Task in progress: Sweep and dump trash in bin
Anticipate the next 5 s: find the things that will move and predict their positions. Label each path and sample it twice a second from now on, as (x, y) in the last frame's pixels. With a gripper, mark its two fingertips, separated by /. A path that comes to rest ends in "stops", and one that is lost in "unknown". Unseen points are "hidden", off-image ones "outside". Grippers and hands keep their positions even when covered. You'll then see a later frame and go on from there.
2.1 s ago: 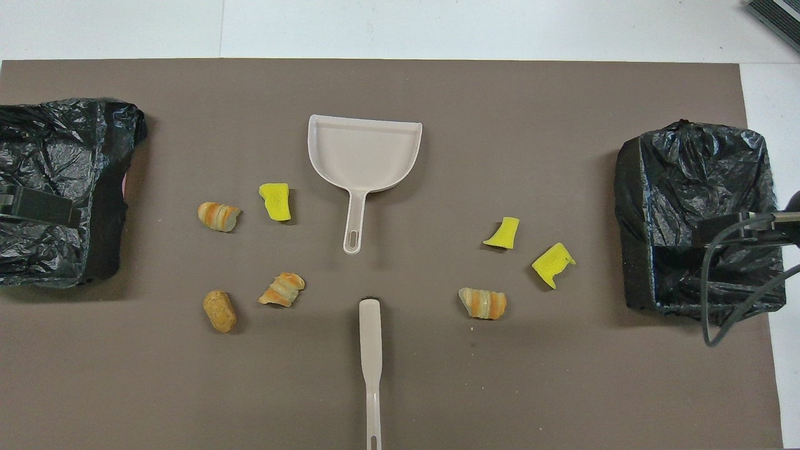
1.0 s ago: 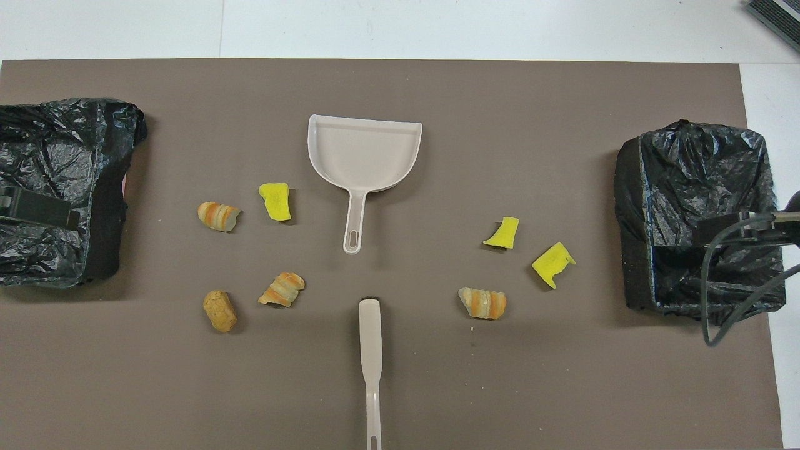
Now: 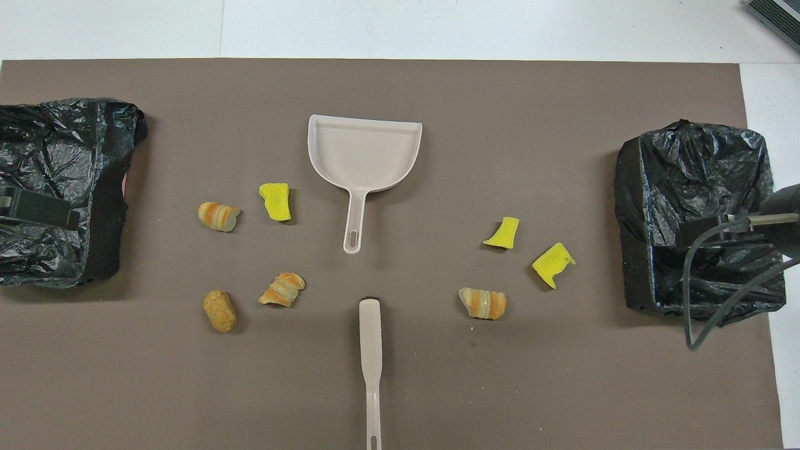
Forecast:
beige dustpan: (364, 166) (364, 166) (364, 166) (364, 166) (364, 166) (364, 166) (364, 166) (364, 166) (364, 166) (361, 159) (392, 153)
beige hand brush: (371, 373) (371, 373) (371, 373) (371, 373) (371, 373) (371, 373) (371, 373) (371, 373) (371, 373) (371, 373) (353, 358)
robot's left gripper: (68, 220)/outside (68, 220)/outside (68, 220)/outside (69, 220)/outside (156, 269)/(84, 257) (258, 343)/(193, 332) (340, 377)/(283, 366) (379, 413)/(328, 403) (391, 411)/(342, 404) (385, 407)/(347, 403) (372, 404)/(359, 403)
robot's right gripper: (748, 237)/(679, 240) (718, 229)/(654, 236) (649, 225)/(589, 234) (558, 234)/(501, 243) (510, 215)/(456, 223) (482, 194)/(432, 196) (412, 196)/(365, 192) (381, 211)/(336, 211) (371, 214)/(343, 215) (377, 205)/(362, 207) (413, 188)/(397, 194)

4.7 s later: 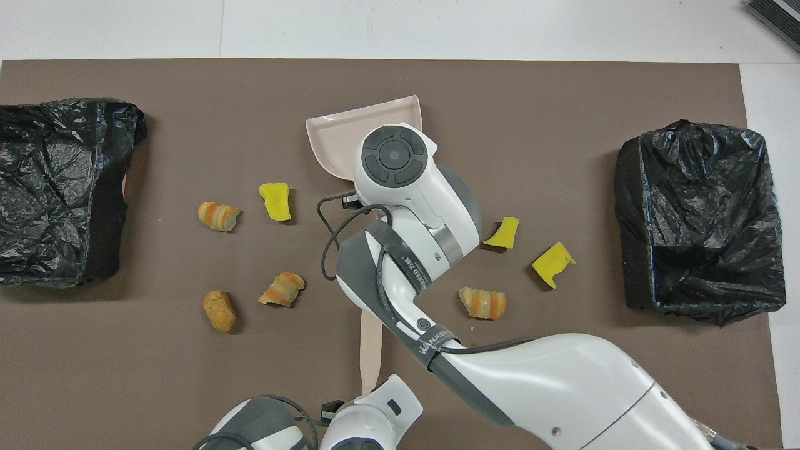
beige dustpan: (368, 154) (403, 152) (432, 183) (440, 225) (425, 246) (421, 249) (408, 253) (396, 257) (396, 257) (395, 257) (389, 254)
beige hand brush: (370, 370) (345, 352) (290, 335) (223, 327) (194, 344) (214, 346) (258, 338) (301, 331) (330, 329) (347, 312) (302, 272)
torn croissant piece: (282, 290) (282, 290) (282, 290) (282, 290) (282, 290) (282, 290) (304, 275) (327, 260) (346, 252) (371, 244) (368, 237)
golden brown nugget: (220, 311) (220, 311) hidden (220, 311) (220, 311) hidden hidden (321, 288) (357, 287) (389, 290) (387, 290)
robot's left gripper: (379, 406)/(354, 404) (367, 399)/(354, 399) (306, 354)/(292, 357) (226, 339)/(211, 344) (210, 364)/(196, 371) (226, 368)/(213, 375) (277, 356)/(264, 362) (313, 353)/(300, 356) (338, 355)/(325, 356) (361, 339)/(347, 340) (314, 299)/(301, 300)
robot's right gripper: (388, 200)/(372, 203) (436, 184)/(421, 192) (493, 204)/(485, 218) (508, 221)/(507, 238) (483, 229)/(485, 245) (483, 230)/(484, 247) (463, 237)/(465, 253) (458, 241)/(459, 257) (458, 242)/(459, 258) (458, 242)/(459, 258) (451, 244)/(451, 260)

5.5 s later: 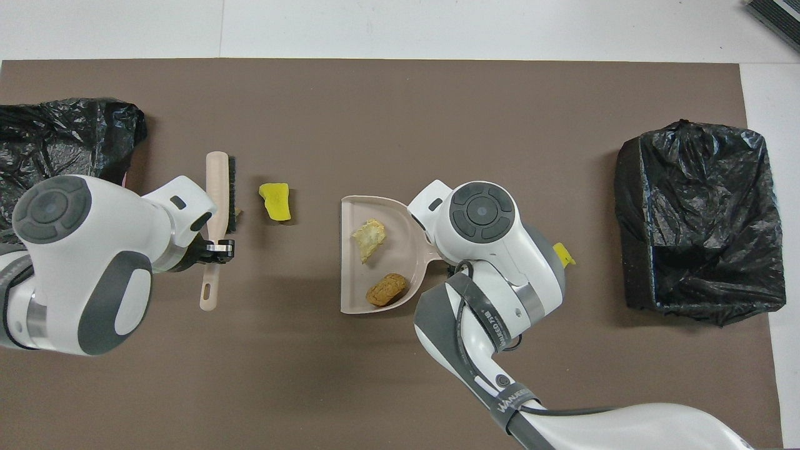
beige dustpan: (389, 254) (389, 254) (387, 254) (380, 257) (378, 257) (378, 257) (378, 257) (381, 259) (395, 264) (408, 268) (405, 269)
beige hand brush: (215, 228) (167, 206) (189, 216) (254, 236) (301, 263) (320, 260) (301, 262) (276, 285) (268, 303) (273, 305) (301, 311)
yellow and green sponge piece: (276, 201) (276, 201) (278, 202) (294, 210) (338, 239) (353, 232) (353, 225) (355, 226) (367, 230) (379, 234) (376, 235)
orange-striped bread roll piece: (219, 216) (219, 216) (234, 221) (288, 242) (307, 258) hidden (310, 261) (310, 261) (310, 261) (312, 261) (334, 268)
torn croissant piece: (369, 239) (371, 242) (369, 243) (363, 244) (371, 250) (377, 254) (378, 255) (383, 257) (398, 261) (410, 264) hidden
golden brown nugget: (386, 290) (386, 290) (384, 290) (375, 293) (372, 294) (372, 294) (372, 294) (379, 296) (395, 300) (408, 303) (405, 304)
robot's left gripper: (220, 256)/(207, 256) (156, 230)/(143, 231) (191, 239)/(177, 238) (251, 261)/(238, 258) (297, 290)/(285, 286) (329, 290)/(317, 289) (312, 287)/(299, 287) (274, 315)/(261, 317) (273, 327)/(260, 329) (273, 327)/(260, 329) (312, 343)/(299, 342)
robot's right gripper: (450, 244)/(451, 260) (450, 244)/(451, 260) (448, 245)/(448, 261) (442, 249)/(441, 265) (439, 251)/(439, 267) (439, 251)/(439, 267) (440, 251)/(439, 267) (446, 251)/(445, 267) (455, 253)/(455, 269) (472, 256)/(473, 272) (468, 260)/(468, 276)

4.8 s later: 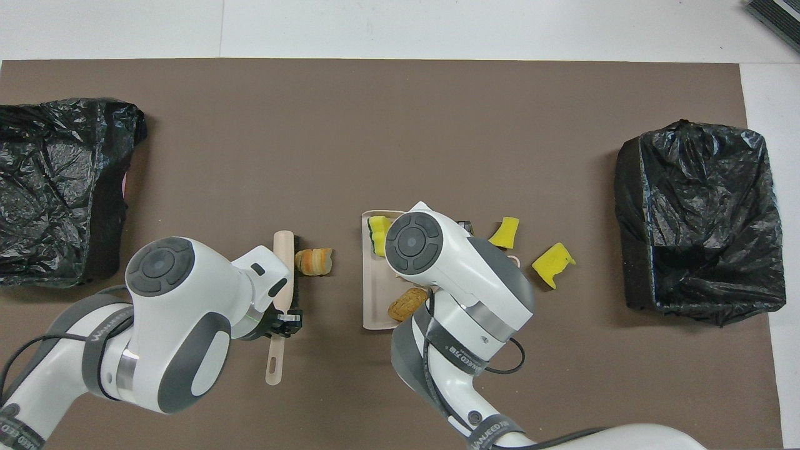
beige dustpan: (408, 269) (402, 269) (398, 265) (400, 248) (441, 227) (521, 210) (618, 202) (714, 220) (761, 233) (773, 231) (756, 225)
beige hand brush: (280, 306) (332, 319) (347, 314) (312, 329) (327, 374) (341, 398) stops
yellow and green sponge piece: (379, 235) (373, 235) (369, 231) (372, 213) (412, 190) (492, 174) (586, 165) (683, 182) (706, 203) (673, 220) (668, 221)
orange-striped bread roll piece: (314, 261) (363, 277) (382, 279) (377, 263) (418, 244) (502, 229) (595, 221) (694, 236) (726, 250) (691, 262) (671, 269)
torn croissant piece: hidden hidden hidden (408, 245) (450, 224) (532, 205) (627, 197) (726, 214) (760, 229) (725, 250) (706, 273)
golden brown nugget: (408, 304) (401, 305) (395, 301) (395, 287) (440, 268) (526, 251) (622, 244) (724, 262) (750, 277) (700, 285) (675, 288)
robot's left gripper: (285, 329)/(272, 330) (357, 361)/(344, 360) (354, 339)/(340, 339) (320, 352)/(305, 354) (336, 409)/(322, 410) (350, 435)/(336, 437) (351, 435)/(337, 437) (359, 414)/(320, 417) (356, 324)/(307, 324) (271, 234)/(216, 232) (133, 195)/(60, 192)
robot's right gripper: (472, 257)/(472, 273) (464, 260)/(464, 276) (460, 258)/(460, 275) (466, 245)/(465, 261) (517, 215)/(518, 233) (603, 192)/(605, 209) (705, 184)/(708, 202) outside outside outside outside

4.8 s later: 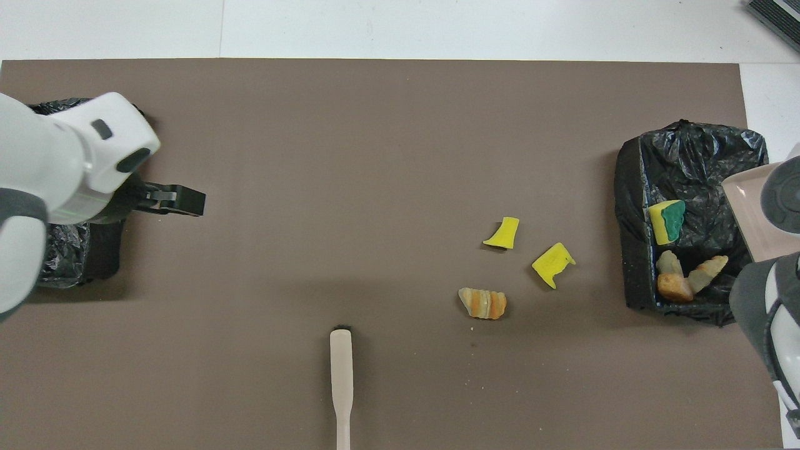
beige dustpan: (788, 225) (708, 225) (656, 199) (542, 203) (436, 208) (354, 204) (346, 193) stops
robot's left gripper: (185, 204)/(118, 200) (100, 189)/(22, 188) (59, 186)/outside (52, 190)/outside (59, 200)/outside (47, 200)/outside (51, 209)/outside (56, 213)/outside (55, 216)/outside (57, 217)/outside (139, 228)/(66, 220)
robot's right gripper: outside outside (741, 237)/(729, 253) (590, 265)/(573, 273) (444, 287)/(425, 289) (358, 264)/(341, 263) (353, 245)/(332, 245) (382, 223)/(331, 225) (495, 172)/(443, 186) (637, 128)/(583, 143) (733, 137)/(665, 147)

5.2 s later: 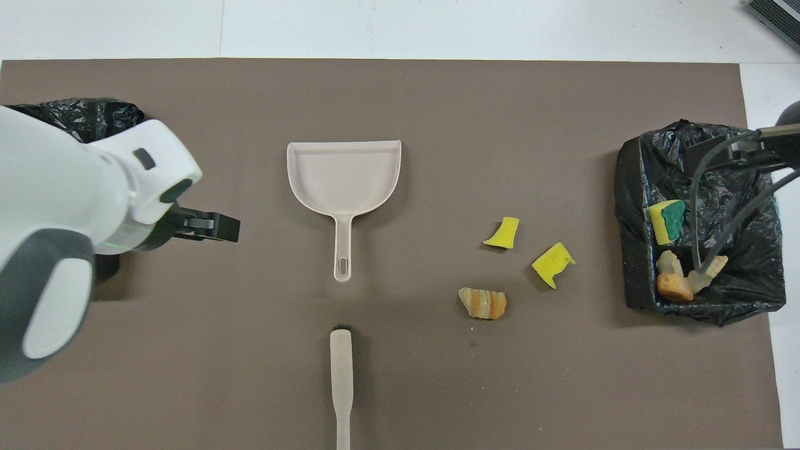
beige dustpan: (344, 191) (344, 191) (344, 191) (344, 191) (344, 191) (348, 189) (362, 182) (341, 164) (331, 186) (320, 208) (312, 226)
robot's left gripper: (222, 231)/(156, 224) (333, 230)/(279, 229) (355, 227)/(307, 228) (357, 242)/(312, 239) (359, 255)/(319, 252) (347, 258)/(328, 256) (333, 255)/(318, 248) (279, 224)/(267, 212) (248, 220)/(242, 204) (218, 217)/(219, 200) (220, 227)/(221, 210)
robot's right gripper: (759, 164)/(687, 168) (754, 199)/(686, 197) (754, 199)/(685, 197) (754, 199)/(685, 197) (754, 199)/(685, 197) (722, 221)/(655, 223) (628, 266)/(572, 278) (535, 291)/(485, 307) (463, 328)/(409, 335) (402, 374)/(348, 375) (370, 410)/(320, 407)

